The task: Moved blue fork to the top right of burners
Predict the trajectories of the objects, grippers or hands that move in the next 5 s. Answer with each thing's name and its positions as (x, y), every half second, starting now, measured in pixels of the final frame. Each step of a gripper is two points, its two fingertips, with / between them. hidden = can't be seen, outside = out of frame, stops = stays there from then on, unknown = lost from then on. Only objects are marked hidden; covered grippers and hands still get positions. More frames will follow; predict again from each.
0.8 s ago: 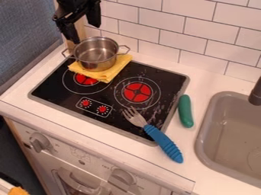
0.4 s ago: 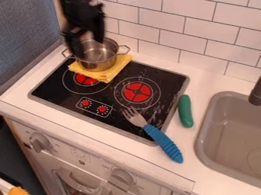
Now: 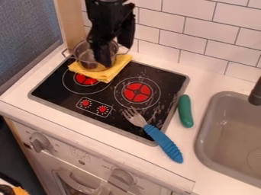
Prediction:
blue-handled fork: (155, 136) (155, 136) (155, 136) (157, 134) (162, 131) (161, 119) (160, 104) (160, 85) (160, 66) (159, 68) (158, 70)
black robot gripper: (108, 67)/(128, 48) (142, 111)/(165, 90) (162, 145)/(184, 122) (166, 154)/(184, 137) (172, 153)/(182, 142) (173, 141)/(183, 131) (173, 125)/(182, 115) (173, 102)/(179, 92) (172, 79)/(177, 69) (171, 75)/(178, 63) (171, 72)/(179, 57)

